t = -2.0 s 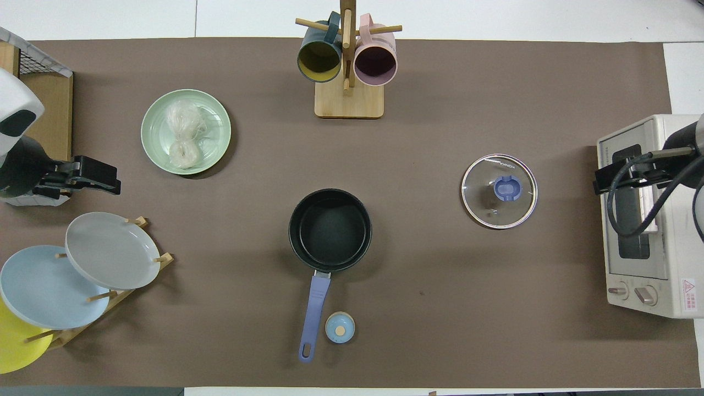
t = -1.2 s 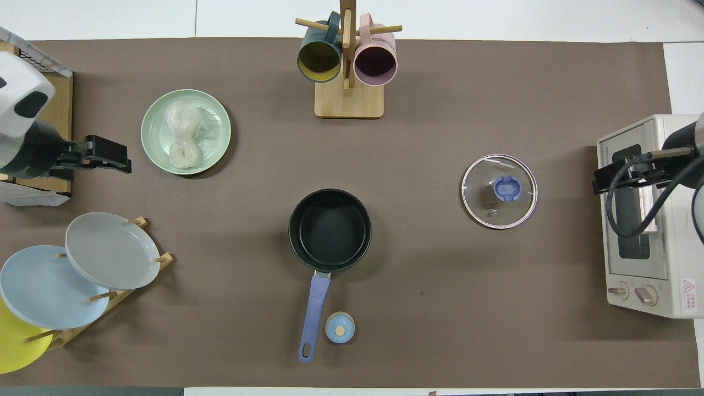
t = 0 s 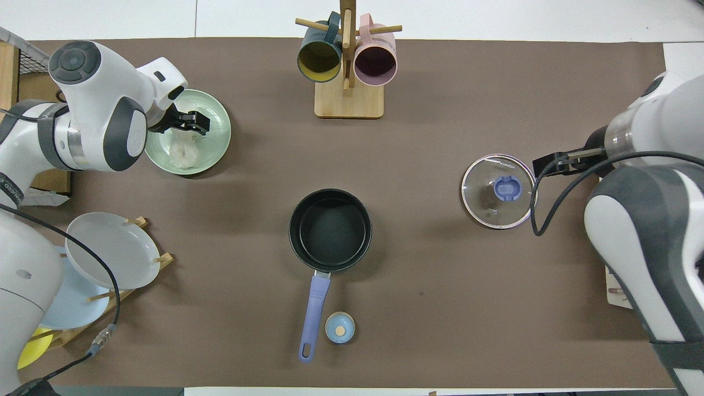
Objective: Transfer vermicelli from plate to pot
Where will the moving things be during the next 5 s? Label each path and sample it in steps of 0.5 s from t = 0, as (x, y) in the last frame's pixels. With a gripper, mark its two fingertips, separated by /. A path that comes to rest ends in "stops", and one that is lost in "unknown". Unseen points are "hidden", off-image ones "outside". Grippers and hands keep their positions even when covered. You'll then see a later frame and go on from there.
white vermicelli bundle: (185, 134) (184, 135) (181, 135) (308, 226) (338, 247) (339, 235) (335, 230) (332, 228) (332, 228) (332, 228) hidden
glass lid with blue knob: (498, 191) (498, 191) (498, 191) (498, 191) (498, 191) (498, 191) (499, 187) (471, 182) (393, 194) (342, 222) hidden
robot's left gripper: (200, 131)/(164, 129) (186, 128)/(176, 128) (198, 133)/(186, 135) (318, 218)/(305, 220) (338, 238)/(327, 240) (343, 224)/(332, 226) (339, 210)/(311, 213) (185, 176)/(131, 183) (128, 184)/(72, 186) (127, 188)/(67, 189) (125, 187)/(65, 188)
robot's right gripper: (565, 171)/(520, 176) (540, 183)/(498, 188) (535, 185)/(495, 190) (532, 185)/(493, 192) (529, 182)/(493, 188) (525, 180)/(496, 186) (524, 179)/(497, 184) (511, 162)/(481, 170) (419, 184)/(387, 188) (354, 224)/(323, 225) (350, 228)/(320, 230)

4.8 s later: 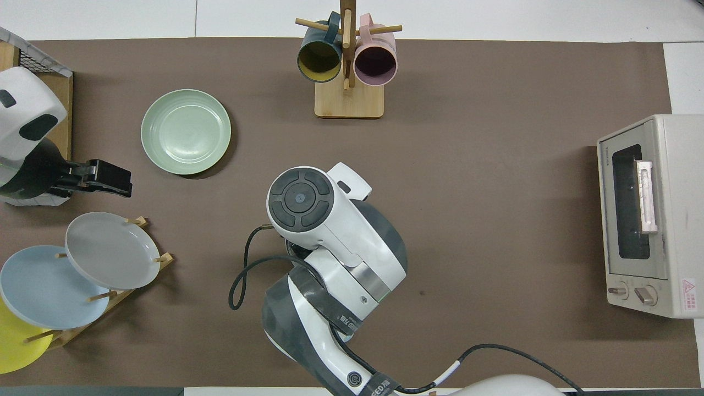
robot's right gripper: (349, 229)/(319, 231) (349, 227)/(319, 229) (348, 224)/(318, 226) (348, 223)/(319, 225) (359, 214)/(316, 216) (419, 172)/(373, 174) (574, 152)/(514, 157) (627, 171)/(565, 175) (652, 194)/(589, 197) (665, 192)/(602, 194) (674, 189)/(611, 190)

